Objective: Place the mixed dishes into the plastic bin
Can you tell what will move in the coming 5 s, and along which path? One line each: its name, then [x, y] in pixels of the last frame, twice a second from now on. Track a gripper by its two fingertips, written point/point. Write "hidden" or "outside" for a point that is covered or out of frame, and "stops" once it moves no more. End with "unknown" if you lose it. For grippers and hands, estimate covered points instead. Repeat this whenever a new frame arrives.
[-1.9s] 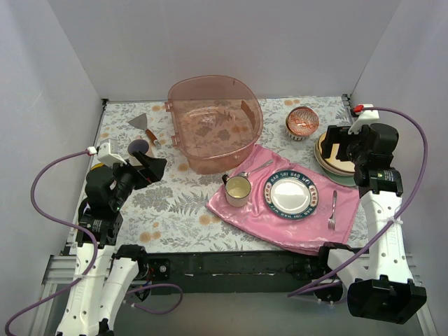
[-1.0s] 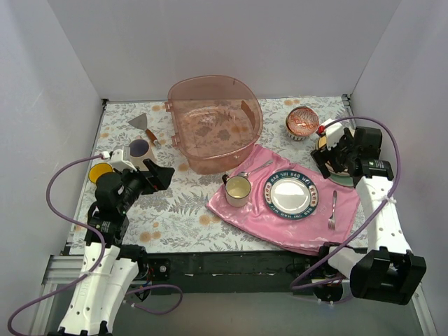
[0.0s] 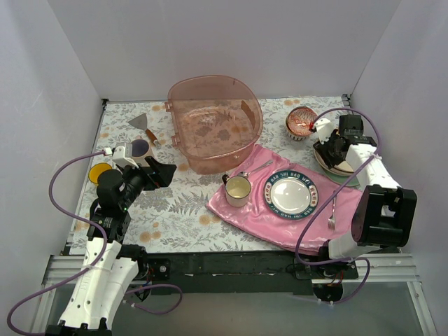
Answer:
yellow and cream plate: [342, 151] [345, 150] [347, 149] [349, 147] [351, 145] [350, 144] [348, 144] [346, 142] [333, 141] [320, 145] [312, 152]
robot's left gripper: [155, 167]/[175, 165] [155, 167]/[176, 165] [156, 167]/[176, 165] [156, 167]/[176, 165] [156, 167]/[177, 165] [157, 168]/[177, 166] [161, 169]/[180, 167] [189, 172]/[197, 165] [237, 169]/[247, 155] [264, 170]/[278, 155] [280, 171]/[295, 156]
robot's right gripper: [326, 163]/[334, 157] [327, 162]/[334, 156] [329, 161]/[336, 155] [329, 160]/[335, 154] [330, 158]/[333, 154] [334, 157]/[334, 157] [337, 155]/[337, 155] [339, 153]/[339, 153] [331, 154]/[331, 154] [317, 166]/[317, 166] [311, 173]/[311, 173]

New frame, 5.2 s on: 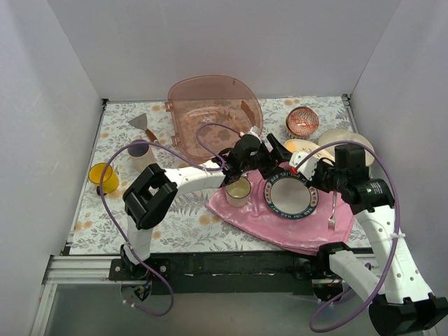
yellow and cream plate: [311, 153] [309, 158] [311, 158] [304, 173] [290, 147] [250, 120] [222, 95] [223, 103] [221, 109] stops
robot's left gripper: [284, 170]/[297, 158] [292, 167]/[296, 163] [295, 163]/[298, 161] [288, 170]/[290, 168] [274, 146]/[276, 144] [236, 122]/[237, 119] [205, 98]/[206, 95] [207, 103]/[208, 100] [208, 108]/[209, 105] stops
robot's right gripper: [310, 174]/[310, 174] [307, 180]/[307, 180] [304, 185]/[304, 185] [293, 190]/[299, 172] [297, 161]/[315, 144] [312, 141]/[328, 132] [305, 162]/[317, 152] [303, 169]/[316, 158] stops

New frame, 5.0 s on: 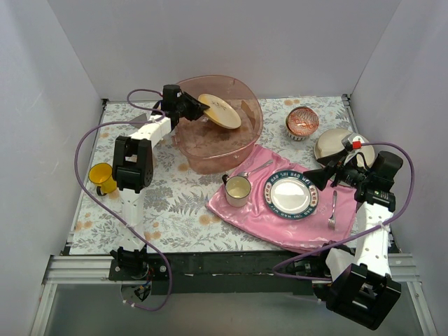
yellow and cream plate: [220, 111] [220, 114] [217, 116] [214, 118] [212, 119] [212, 119] stops
robot's left gripper: [207, 110]/[208, 107] [205, 115]/[211, 102] [199, 124]/[211, 107] [194, 129]/[209, 114] [189, 126]/[206, 114] [189, 127]/[206, 114] [188, 127]/[206, 115] [186, 121]/[205, 110] [186, 107]/[206, 97] [158, 113]/[181, 107] [156, 152]/[180, 154]
robot's right gripper: [304, 171]/[317, 159] [304, 171]/[318, 159] [305, 171]/[318, 159] [305, 170]/[319, 158] [305, 171]/[319, 159] [305, 171]/[319, 159] [306, 171]/[320, 159] [306, 171]/[320, 159] [307, 172]/[322, 159] [318, 168]/[335, 153] [313, 172]/[329, 159]

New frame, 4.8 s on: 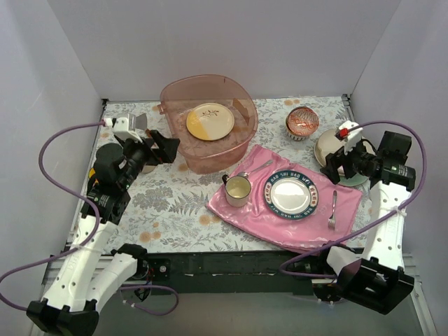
cream divided plate: [344, 150] [344, 150] [344, 150] [344, 150] [344, 150] [344, 152] [344, 153] [343, 153] [343, 153] [340, 149] [324, 153]
robot's left gripper: [154, 139]/[179, 138] [157, 164]/[180, 166] [158, 164]/[181, 166] [158, 164]/[181, 166] [158, 164]/[181, 165] [158, 164]/[181, 166] [159, 164]/[182, 166] [161, 165]/[183, 167] [178, 166]/[195, 168] [198, 168]/[206, 162] [226, 175]/[237, 166]
robot's right gripper: [320, 168]/[338, 154] [320, 174]/[334, 162] [326, 171]/[336, 162] [327, 168]/[334, 162] [330, 168]/[332, 166] [330, 169]/[330, 169] [330, 173]/[331, 172] [333, 172]/[333, 172] [333, 178]/[333, 177] [334, 175]/[334, 174] [323, 181]/[324, 181]

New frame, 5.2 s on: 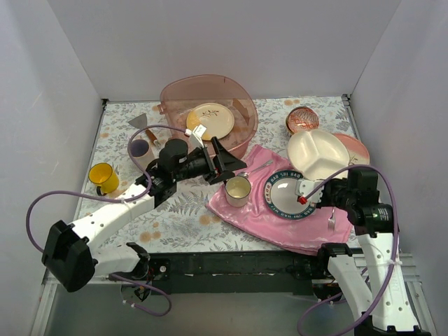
cream divided plate: [318, 155] [305, 167] [302, 168] [300, 169] [291, 169] [264, 170] [245, 151] [226, 134] [214, 114] stops
robot's left gripper: [235, 174]/[247, 165] [254, 175]/[270, 164] [264, 172]/[283, 165] [273, 170]/[275, 170] [264, 170]/[266, 169] [237, 174]/[239, 172] [220, 157]/[222, 155] [198, 142]/[200, 141] [190, 120]/[192, 118] [195, 118]/[197, 116] [195, 121]/[197, 120]
robot's right gripper: [320, 183]/[320, 183] [312, 192]/[312, 192] [310, 192]/[310, 192] [308, 196]/[308, 196] [303, 198]/[302, 190] [297, 197]/[301, 172] [290, 187]/[302, 163] [287, 172]/[303, 158] [293, 178]/[305, 166] stops

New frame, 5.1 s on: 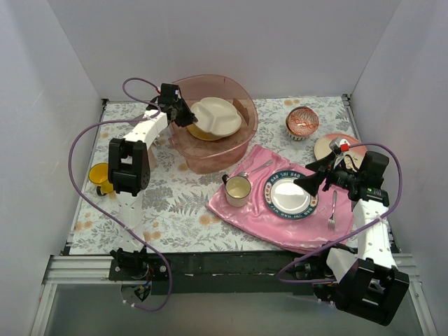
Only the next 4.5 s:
robot's left gripper: [194, 121]/[196, 119] [195, 122]/[197, 121] [194, 122]/[196, 121] [192, 118]/[197, 114] [190, 120]/[199, 113] [189, 121]/[202, 112] [185, 121]/[200, 113] [184, 115]/[200, 108] [182, 102]/[203, 94] [157, 119]/[181, 115]
robot's right gripper: [294, 179]/[305, 165] [294, 179]/[305, 166] [294, 180]/[305, 167] [294, 180]/[305, 167] [294, 180]/[306, 167] [294, 180]/[306, 167] [294, 180]/[306, 167] [294, 180]/[306, 167] [297, 179]/[309, 166] [303, 175]/[317, 162]

